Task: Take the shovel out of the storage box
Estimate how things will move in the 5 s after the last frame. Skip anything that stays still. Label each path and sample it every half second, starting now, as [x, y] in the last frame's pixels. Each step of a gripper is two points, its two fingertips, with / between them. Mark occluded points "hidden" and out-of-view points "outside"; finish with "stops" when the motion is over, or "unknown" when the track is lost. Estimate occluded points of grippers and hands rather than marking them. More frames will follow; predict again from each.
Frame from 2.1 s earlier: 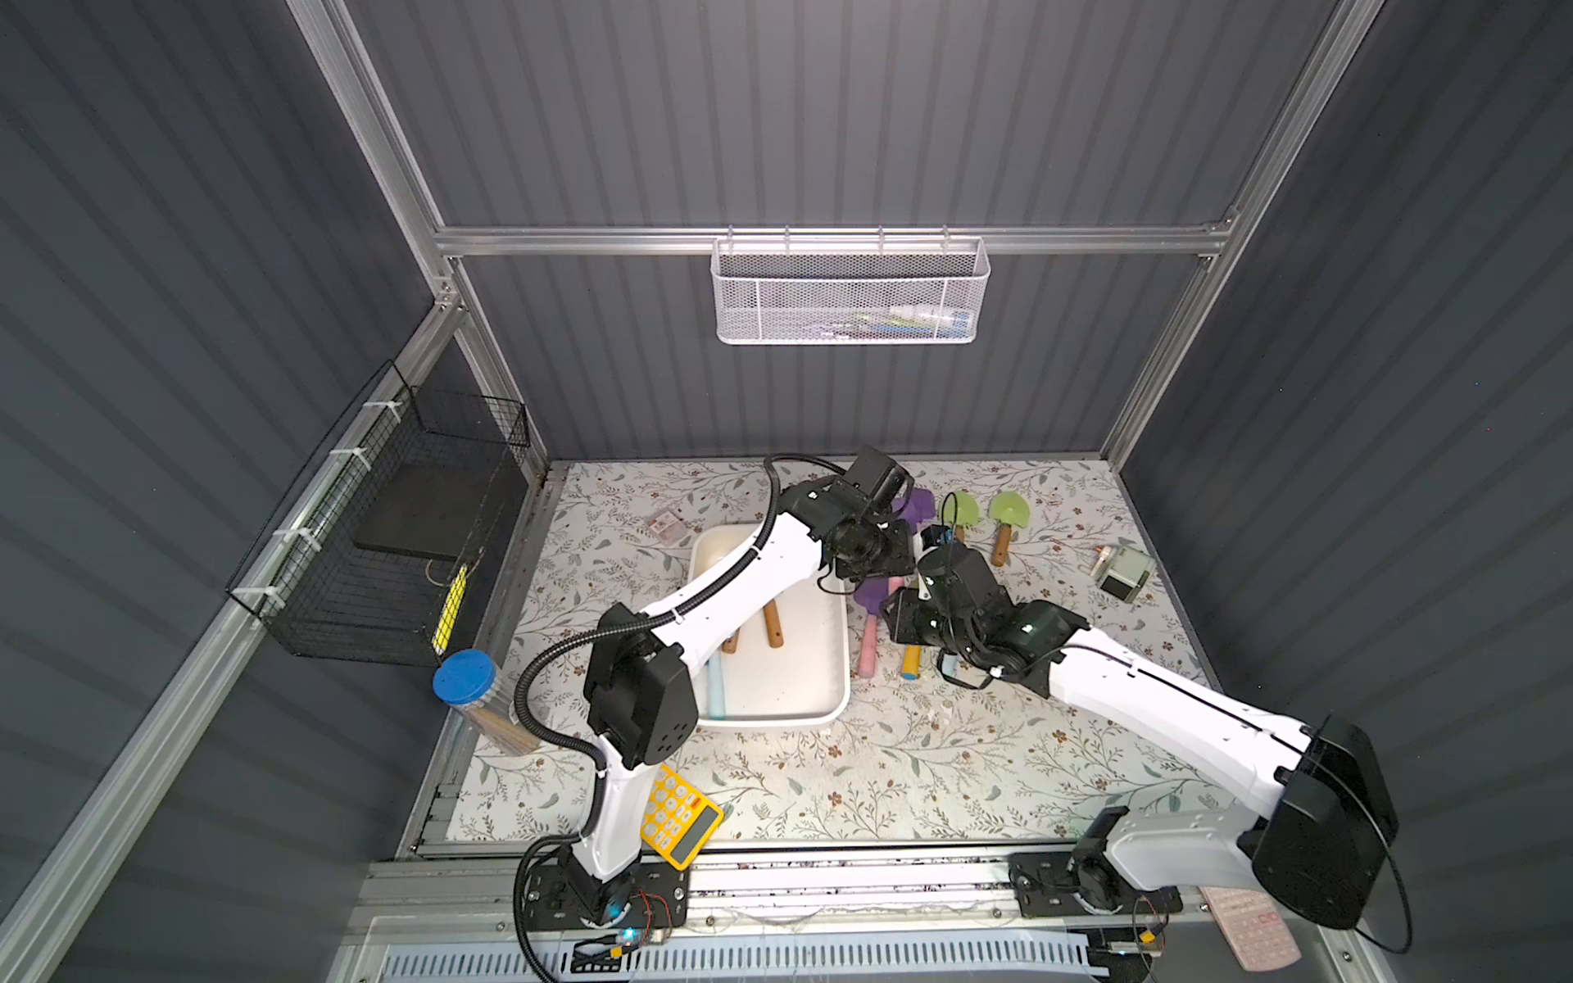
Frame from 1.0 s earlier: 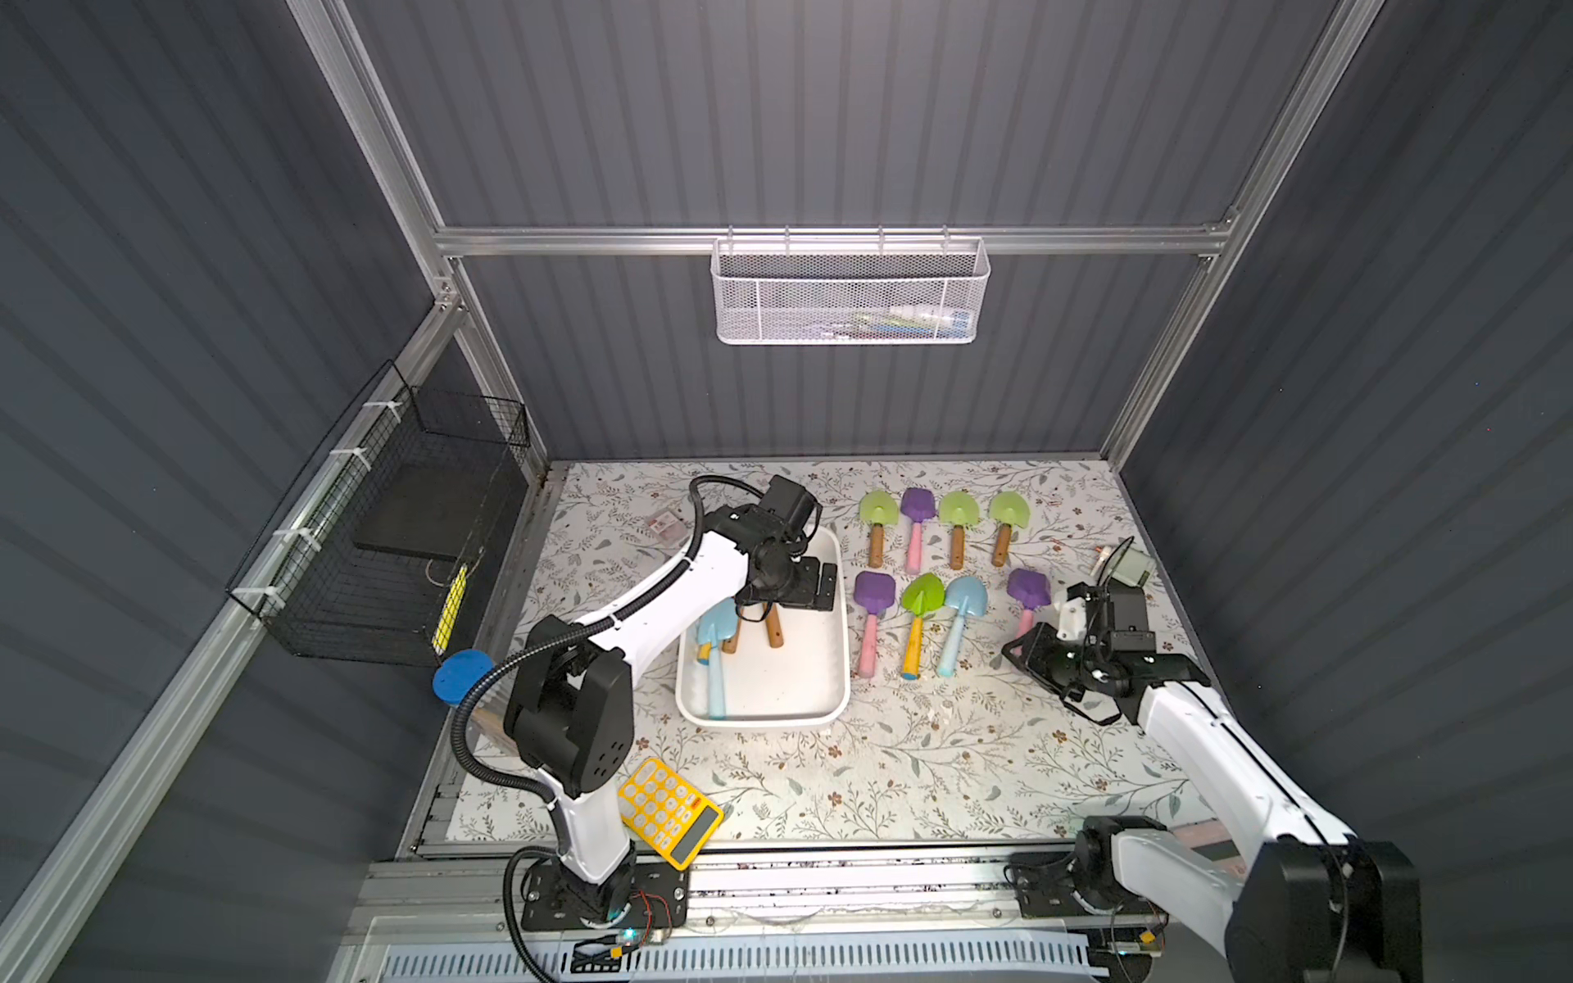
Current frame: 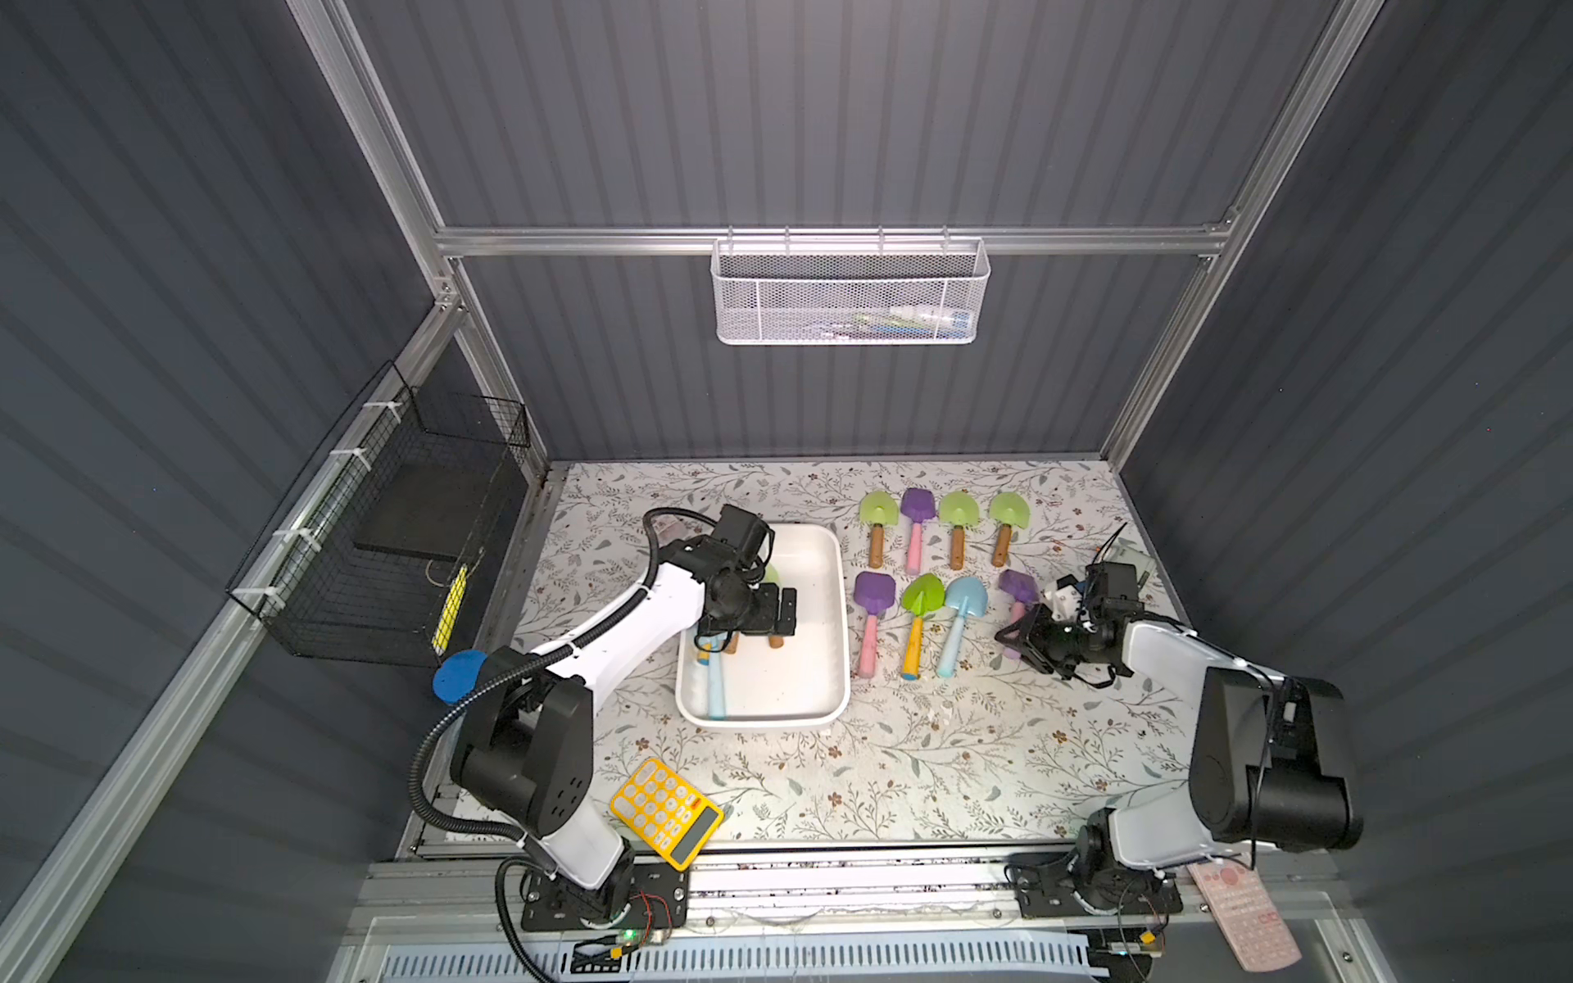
light blue shovel: [715, 646] [715, 646] [715, 646] [715, 646] [715, 646] [715, 646] [730, 639] [747, 604] [767, 578] [780, 577] [781, 573]
robot's left gripper: [735, 624]/[793, 624] [727, 622]/[785, 619] [726, 619]/[784, 616] [718, 621]/[772, 619] [713, 637]/[748, 636] [707, 660]/[733, 659] [726, 657]/[735, 657] [739, 614]/[748, 613] [760, 588]/[769, 586] [774, 593]/[783, 590] [778, 591]/[787, 588]
robot's right gripper: [999, 634]/[1007, 642] [999, 646]/[1009, 655] [1003, 638]/[1026, 658] [1016, 611]/[1046, 631] [957, 626]/[985, 634] [954, 636]/[981, 642] [952, 636]/[979, 642] [924, 645]/[951, 648] [811, 631]/[843, 627] [770, 624]/[797, 619] [768, 623]/[783, 621]

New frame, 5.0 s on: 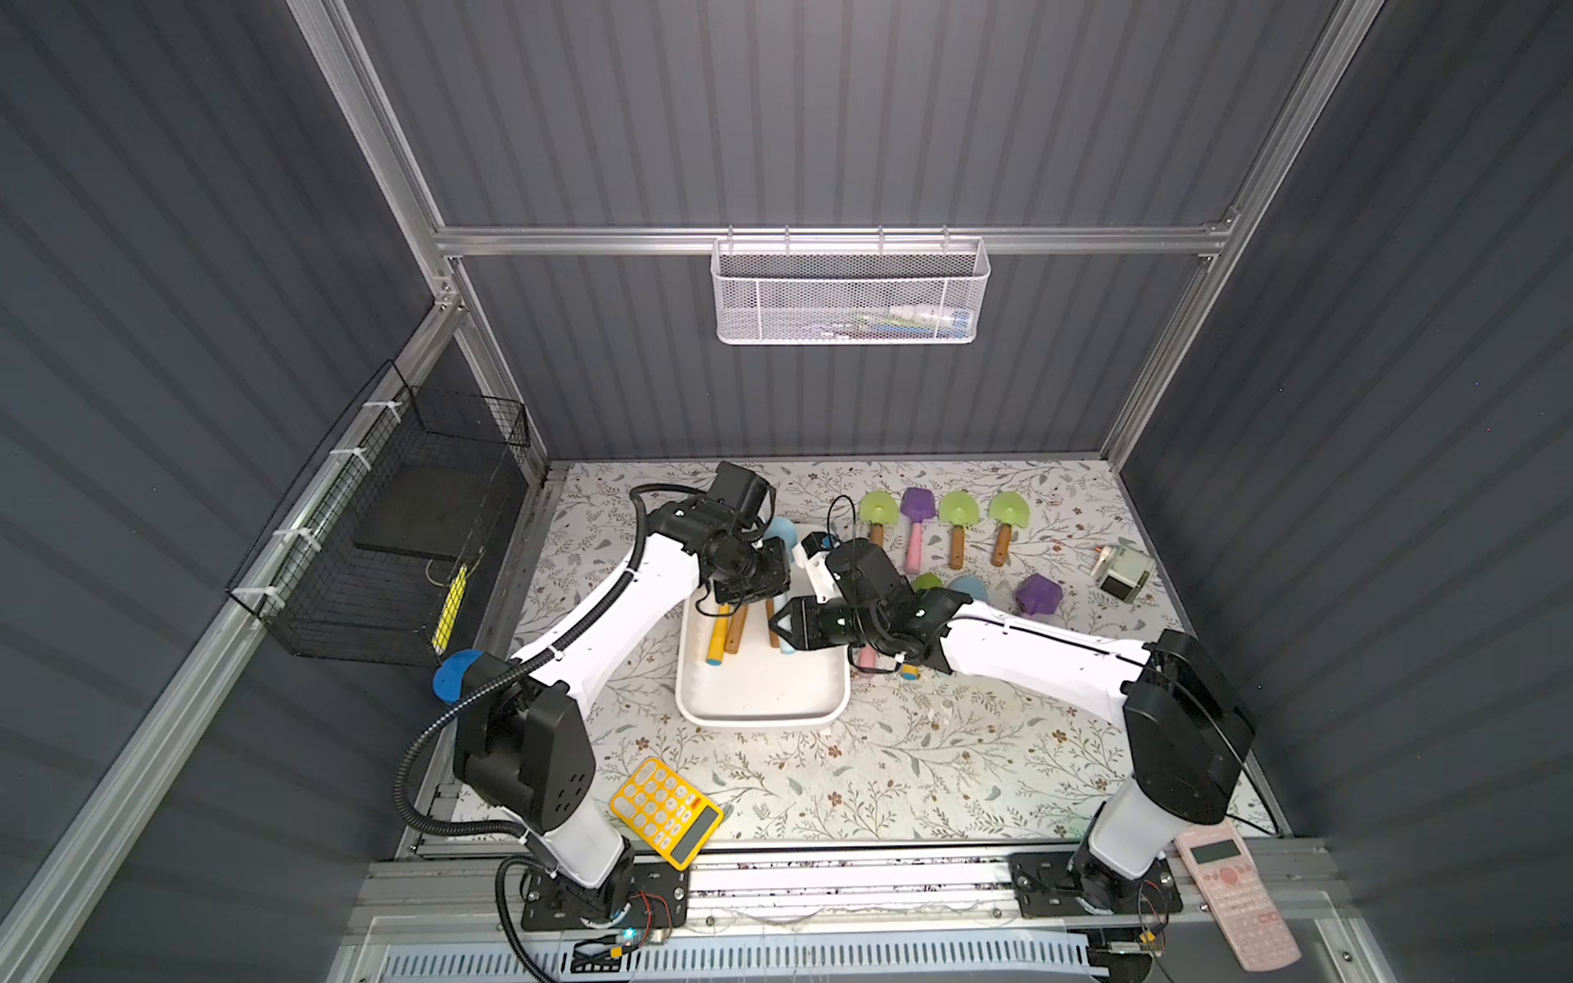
light blue shovel: [782, 573] [791, 568] [873, 607] [904, 699] [898, 746] [885, 740] stops
robot's left gripper: [778, 590]/[787, 588] [758, 587]/[810, 572] [743, 563]/[798, 555] [742, 587]/[795, 582] [738, 608]/[790, 604] [732, 613]/[785, 609] [727, 621]/[779, 618] [737, 615]/[779, 613] [765, 607]/[794, 604] [774, 609]/[790, 607] [777, 606]/[788, 605]
robot's right gripper: [769, 623]/[782, 621] [782, 617]/[793, 616] [863, 669]/[872, 668] [896, 761]/[904, 763] [884, 797]/[892, 801] [867, 788]/[877, 793] [860, 787]/[877, 796] [904, 740]/[935, 746] [921, 716]/[954, 720] [924, 719]/[956, 723] [911, 716]/[942, 718]

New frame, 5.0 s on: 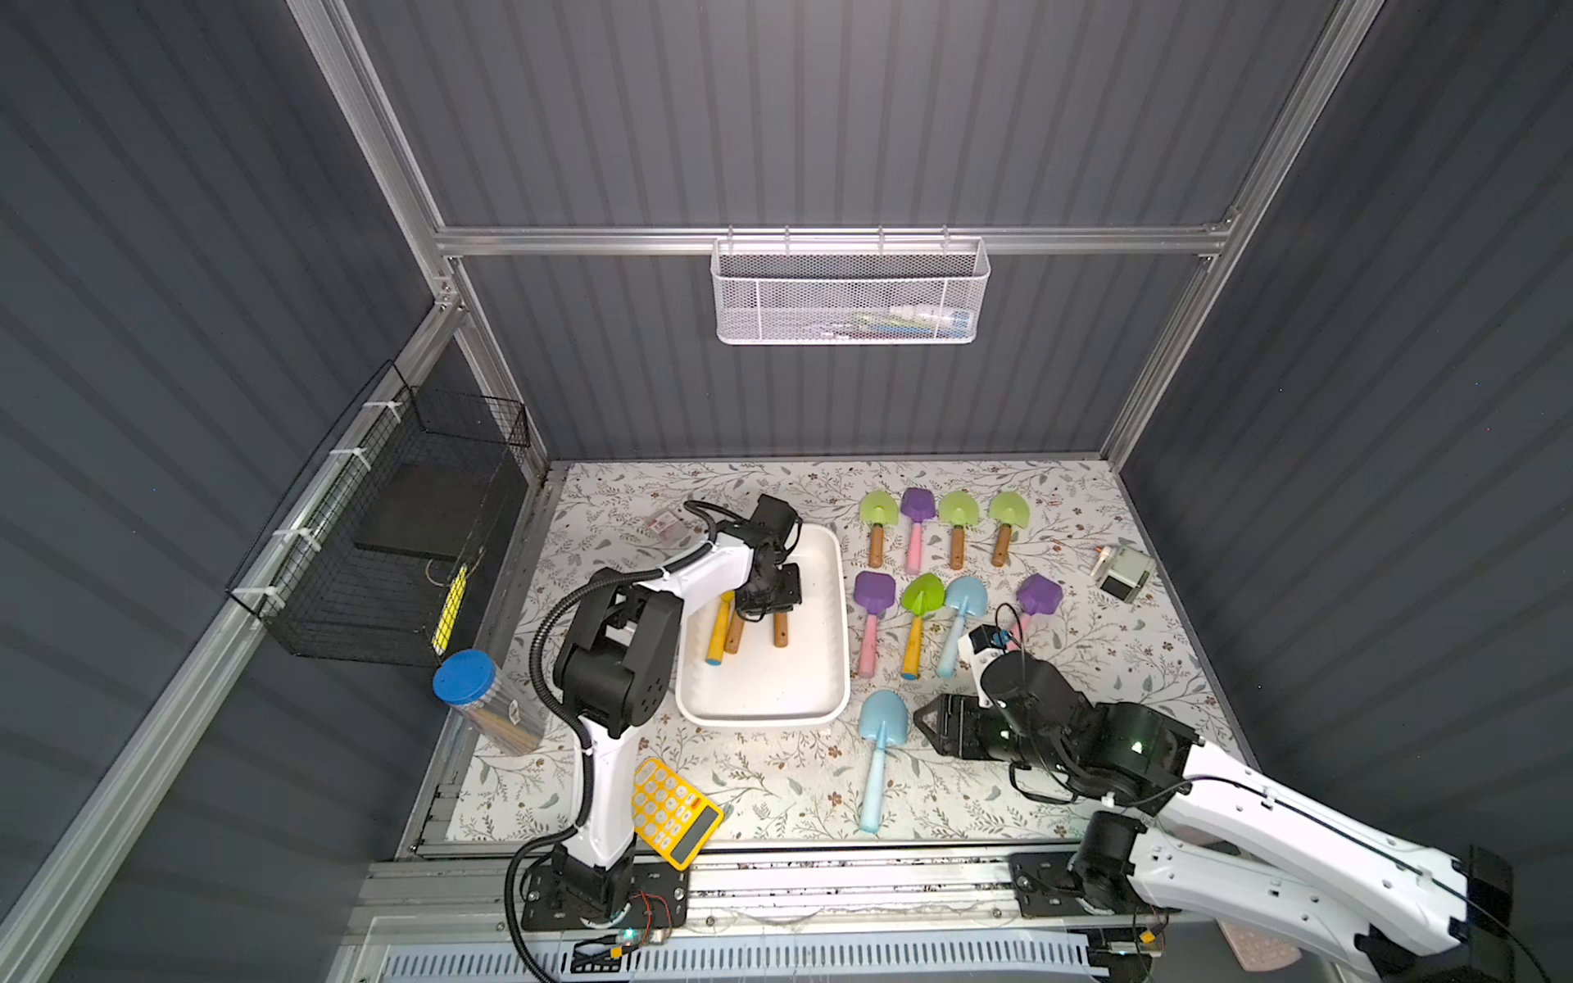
green shovel with wooden handle: [779, 595] [786, 560] [798, 559] [809, 558] [815, 558] [816, 559] [866, 596] [935, 691] [948, 733] [939, 731] [935, 731]
robot's left gripper: [777, 607]/[788, 605] [787, 573]/[799, 570] [811, 581]/[823, 578] [811, 586]/[823, 583] [811, 585]/[823, 581] [808, 586]/[827, 581] [755, 562]/[810, 552] [730, 595]/[784, 591] [728, 595]/[782, 591] stops
robot's right gripper: [913, 716]/[944, 718] [861, 671]/[900, 671] [827, 623]/[855, 627] [801, 622]/[820, 624] [801, 615]/[813, 617] [803, 612]/[809, 614] [849, 639]/[856, 640] [936, 750]/[942, 752] [941, 795]/[949, 799] [925, 783]/[933, 787] [915, 779]/[932, 788]

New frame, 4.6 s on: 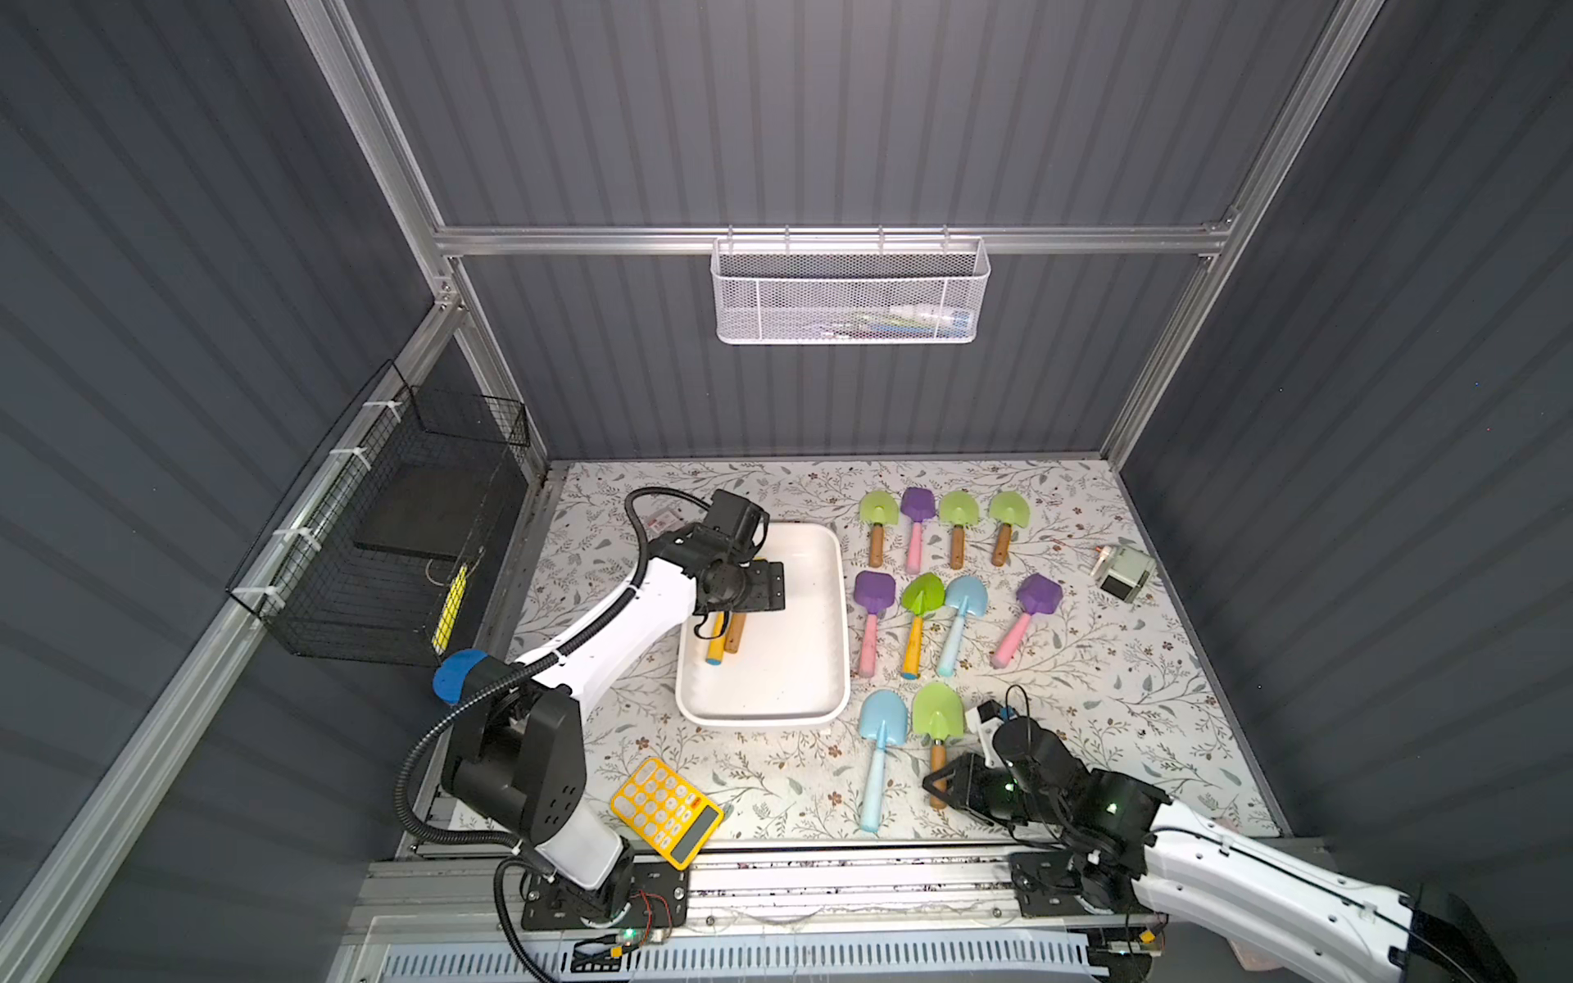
yellow shovel with wooden handle: [742, 602] [742, 602] [742, 602] [744, 602] [748, 602] [758, 598] [773, 587] [818, 570] stops
robot's left gripper: [723, 597]/[777, 593] [716, 600]/[771, 597] [727, 599]/[763, 601] [737, 606]/[765, 608] [742, 612]/[768, 613] [755, 609]/[765, 609] [765, 596]/[776, 596] [808, 588]/[820, 587] [815, 586]/[827, 584] stops
robot's right gripper: [922, 782]/[930, 786] [917, 778]/[939, 788] [948, 720]/[977, 728] [938, 689]/[964, 693] [931, 701]/[956, 705] [923, 698]/[946, 702] [886, 679]/[918, 684] [825, 626]/[852, 629] [806, 617]/[828, 621] [801, 620]/[814, 623] [807, 616]/[814, 617]

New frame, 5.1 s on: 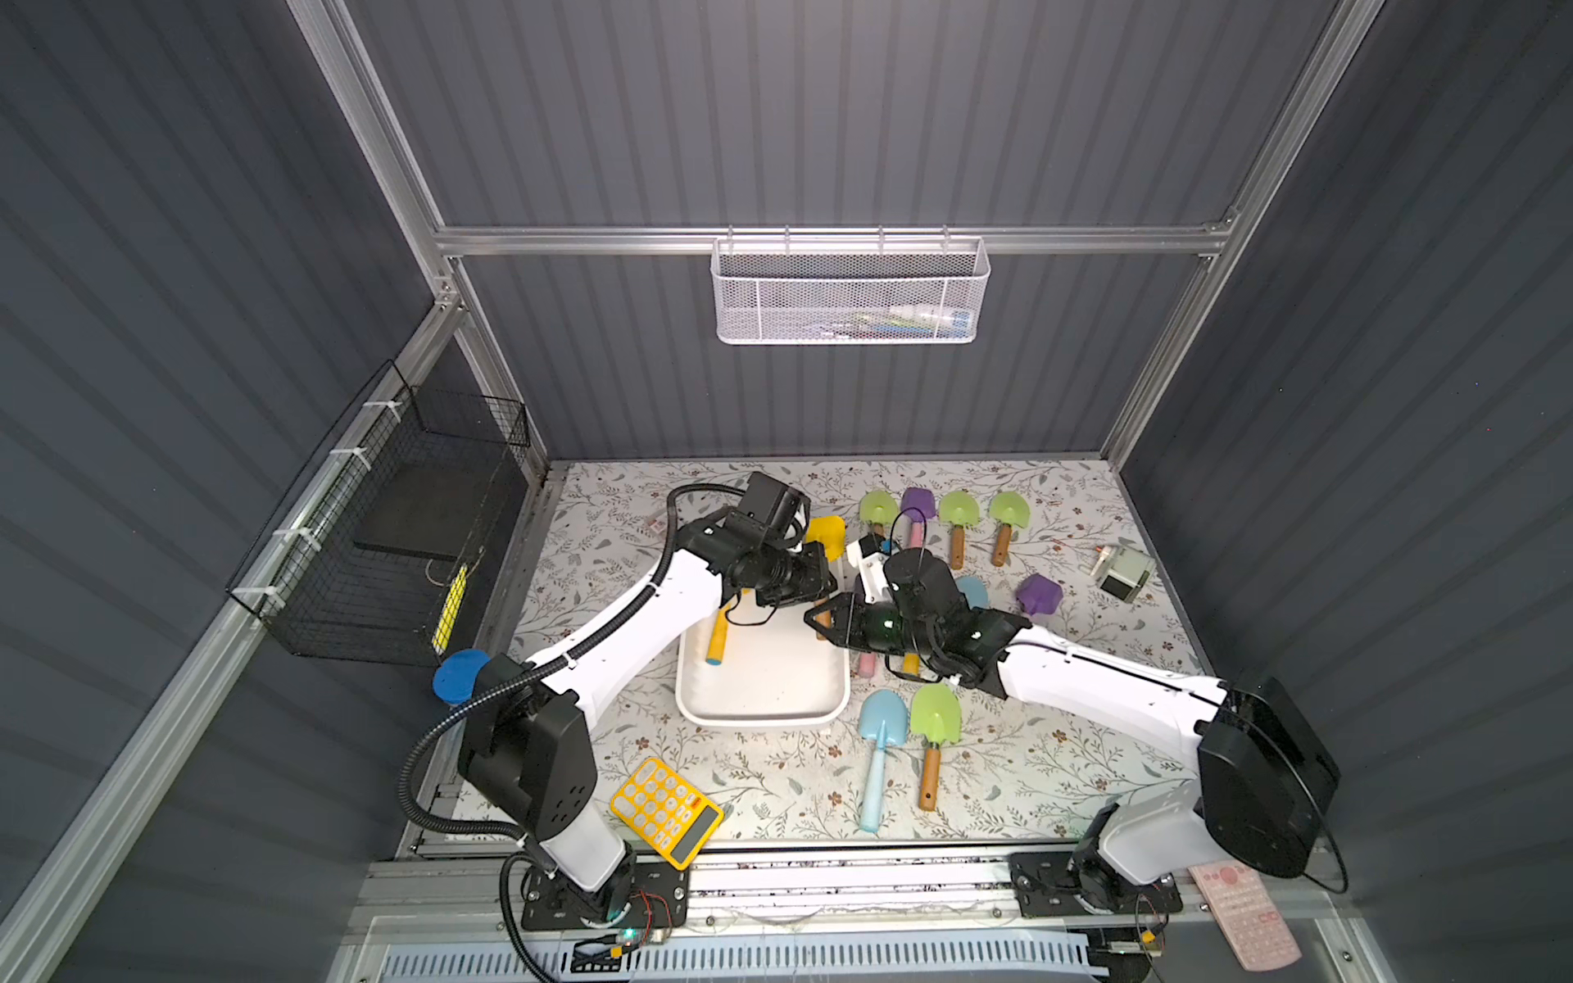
yellow shovel with wooden handle: [826, 560] [885, 608] [941, 658] [980, 706] [988, 715] [993, 719] stops
robot's left gripper: [823, 590]/[835, 587] [792, 556]/[846, 548] [740, 593]/[794, 586] [733, 593]/[786, 588] [725, 603]/[778, 597] [725, 606]/[777, 599] [720, 607]/[772, 599] [698, 603]/[746, 599] [703, 616]/[743, 615] [722, 614]/[744, 613] [737, 613]/[746, 612]
robot's right gripper: [807, 615]/[814, 617] [847, 640]/[855, 641] [928, 722]/[935, 725] [959, 759]/[966, 766] [960, 754]/[967, 760] [961, 765]/[969, 772] [959, 763]/[980, 782] [995, 711]/[1025, 730] [967, 677]/[998, 684] [931, 678]/[959, 681] [915, 672]/[942, 675]

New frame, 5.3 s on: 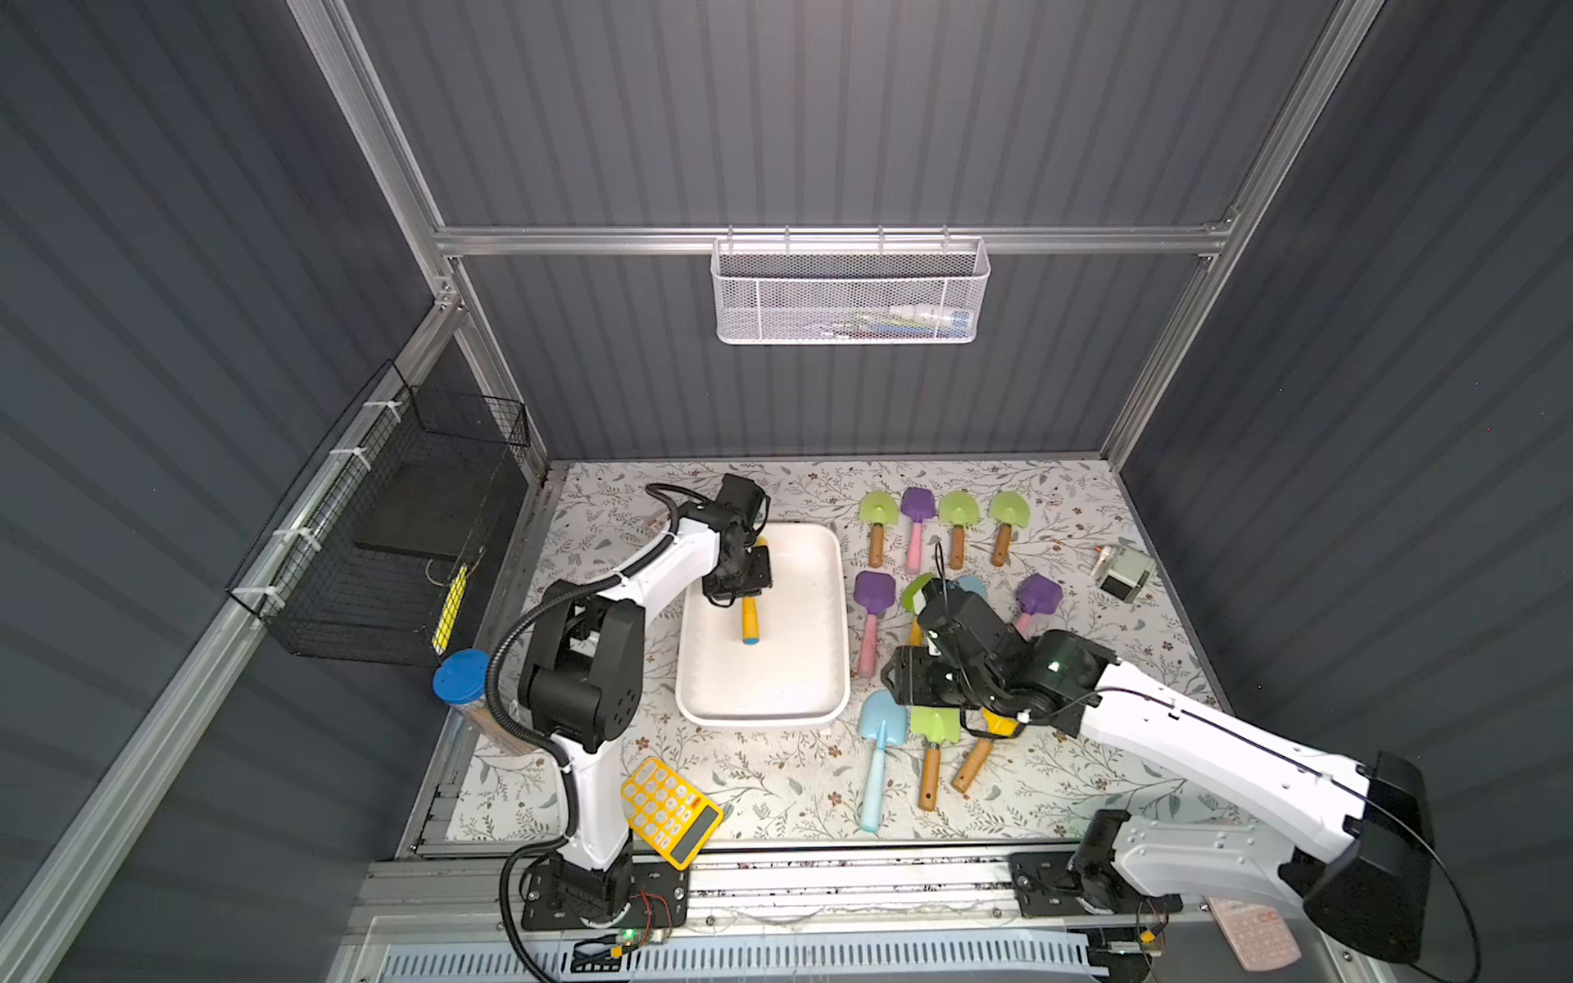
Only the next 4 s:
yellow shovel with blue-tipped handle: [752, 585] [787, 564] [805, 553] [808, 554] [806, 559] [838, 568] [973, 597] [1064, 636] [1072, 651]
robot's left gripper: [747, 591]/[756, 590] [781, 567]/[790, 565] [802, 563]/[812, 561] [800, 578]/[810, 576] [801, 578]/[811, 575] [777, 568]/[836, 555] [774, 572]/[833, 564] [754, 596]/[808, 585] [744, 601]/[798, 589]
robot's right gripper: [880, 674]/[912, 676] [807, 642]/[843, 641] [786, 617]/[811, 619] [789, 612]/[804, 613] [786, 611]/[799, 613] [809, 611]/[820, 612] [948, 639]/[957, 645] [1032, 661]/[1038, 672] [1046, 661]/[1050, 673]

